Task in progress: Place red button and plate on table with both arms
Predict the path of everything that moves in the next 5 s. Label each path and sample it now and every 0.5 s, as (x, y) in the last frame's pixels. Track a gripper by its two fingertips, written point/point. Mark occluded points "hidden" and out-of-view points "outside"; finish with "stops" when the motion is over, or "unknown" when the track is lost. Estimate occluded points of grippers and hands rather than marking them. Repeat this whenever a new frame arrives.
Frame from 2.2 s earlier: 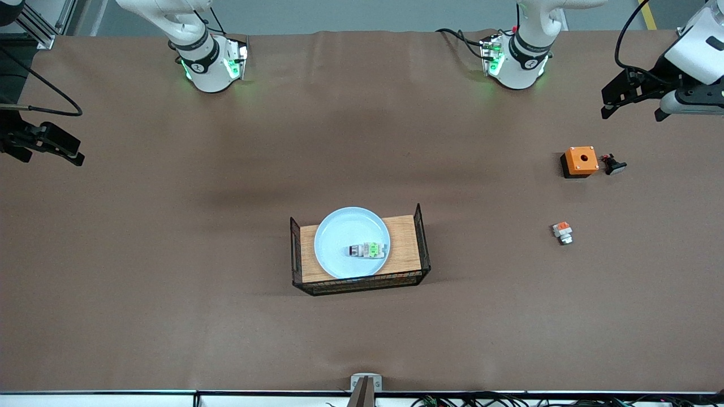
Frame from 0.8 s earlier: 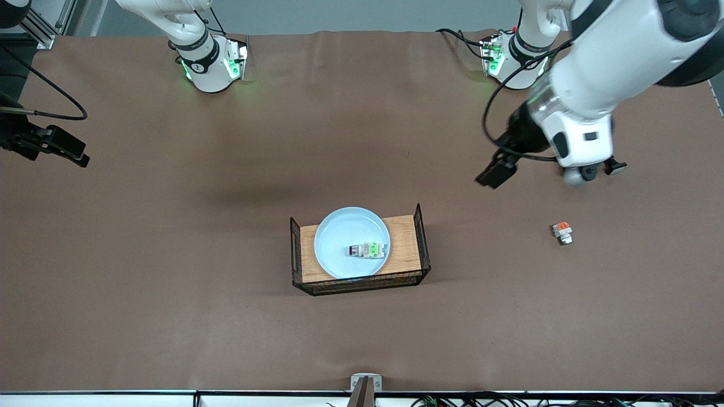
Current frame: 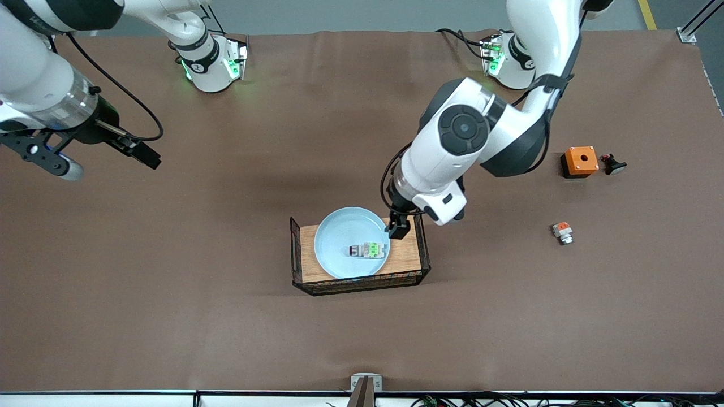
push button with green-white body: (368, 250) (368, 250) (368, 250) (368, 250) (368, 250) (368, 250) (368, 250) (367, 248) (367, 242) (403, 218) (477, 205)
robot's left gripper: (388, 230)/(389, 193) (380, 244)/(380, 208) (376, 261)/(375, 227) (369, 262)/(369, 229) (370, 263)/(370, 230) (371, 264)/(371, 231) (368, 260)/(368, 231) (368, 259)/(368, 234) (367, 254)/(367, 239) (390, 231)/(393, 214) (493, 214)/(506, 202)
robot's right gripper: (122, 143)/(157, 164) (157, 145)/(189, 170) (176, 148)/(207, 173) (176, 148)/(207, 174) (176, 148)/(207, 174) (176, 148)/(207, 174) (175, 148)/(207, 174) (175, 149)/(206, 174) (175, 149)/(206, 174) (110, 169)/(139, 196) (152, 156)/(177, 186)

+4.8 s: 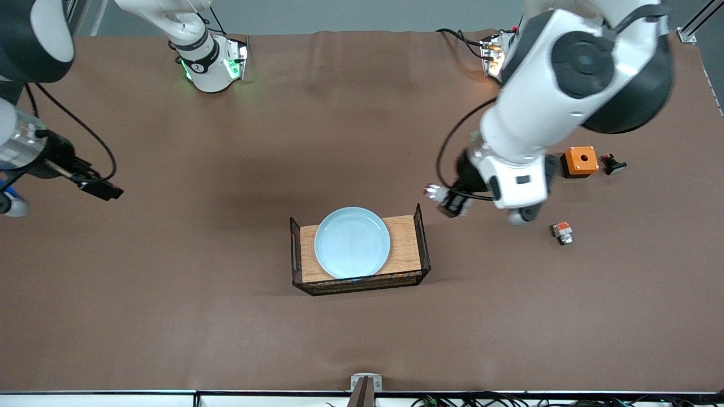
light blue plate: (352, 242) (352, 242) (352, 242) (352, 242) (352, 242) (352, 242) (352, 244) (350, 245) (345, 235) (321, 207) (201, 196)
push button with green-white body: (446, 197) (515, 216) (544, 227) (541, 231) (537, 234) (534, 236) stops
robot's left gripper: (444, 210)/(453, 194) (524, 221)/(540, 213) (539, 239)/(554, 236) (537, 233)/(551, 232) (528, 235)/(541, 235) (524, 240)/(545, 239) (532, 245)/(563, 244) (563, 210)/(601, 209) (608, 134)/(654, 134) (620, 117)/(667, 119) (620, 113)/(671, 115)
robot's right gripper: (91, 168)/(121, 193) (234, 154)/(252, 186) (302, 178)/(306, 212) (319, 191)/(321, 224) (336, 193)/(340, 224) (338, 202)/(341, 226) (339, 212)/(340, 220) (342, 215)/(342, 216) (338, 209)/(338, 210) (306, 170)/(306, 171) (164, 167)/(165, 168)

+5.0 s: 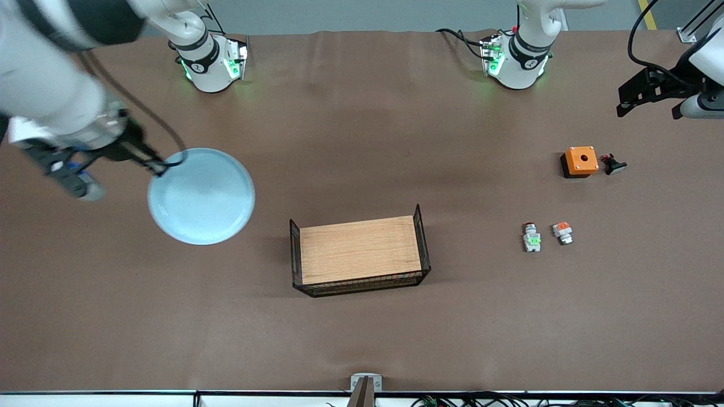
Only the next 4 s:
light blue plate: (201, 196) (130, 209) (139, 216) (161, 228) (169, 235) stops
robot's left gripper: (620, 113)/(671, 115) (623, 119)/(675, 120) (618, 127)/(669, 129) (618, 127)/(669, 129) (616, 126)/(667, 128) (611, 125)/(660, 127) stops
robot's right gripper: (165, 167)/(166, 168) (87, 199)/(88, 199) (100, 218)/(100, 218) (127, 236)/(127, 236) (136, 244)/(138, 243) (119, 246)/(140, 242) (101, 233)/(134, 233) (99, 204)/(135, 211) (30, 156)/(75, 165)

